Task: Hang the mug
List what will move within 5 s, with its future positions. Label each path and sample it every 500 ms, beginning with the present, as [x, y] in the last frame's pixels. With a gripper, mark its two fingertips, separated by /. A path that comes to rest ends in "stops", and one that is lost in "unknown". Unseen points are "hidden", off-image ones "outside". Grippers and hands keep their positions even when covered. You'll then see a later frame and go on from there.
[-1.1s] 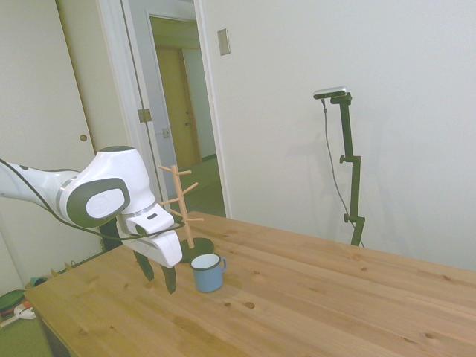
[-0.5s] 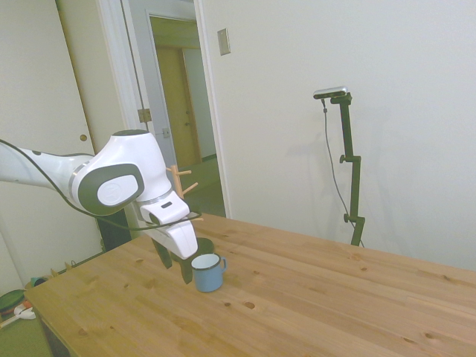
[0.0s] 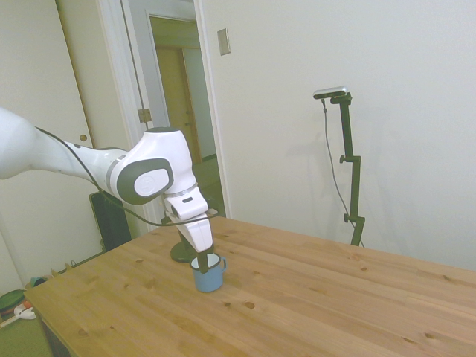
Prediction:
blue enamel mug: [208, 273] [208, 273] [208, 273] [208, 273] [208, 273] [207, 271] [206, 264] [207, 255] [203, 239] [196, 230] [193, 225]
gripper: [203, 269]/[191, 254] [207, 267]/[196, 252] [214, 270]/[205, 255] [215, 272]/[205, 258] [214, 271]/[205, 260] [212, 272]/[209, 267] [210, 270]/[210, 269] [213, 255]/[213, 255] [210, 237]/[210, 237] [204, 226]/[204, 226] [202, 222]/[202, 222]

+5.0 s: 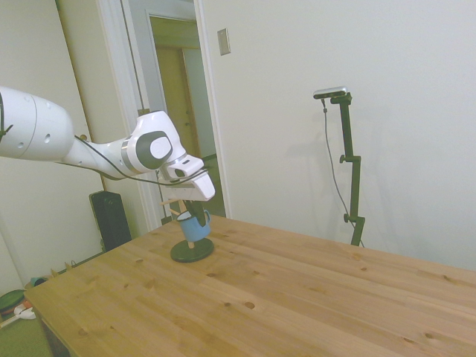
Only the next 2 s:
blue enamel mug: [193, 225] [192, 225] [189, 228] [191, 235] [189, 237]
gripper: [202, 222]/[202, 222] [200, 222]/[200, 222] [197, 224]/[197, 224] [194, 231]/[194, 231] [194, 234]/[188, 234]

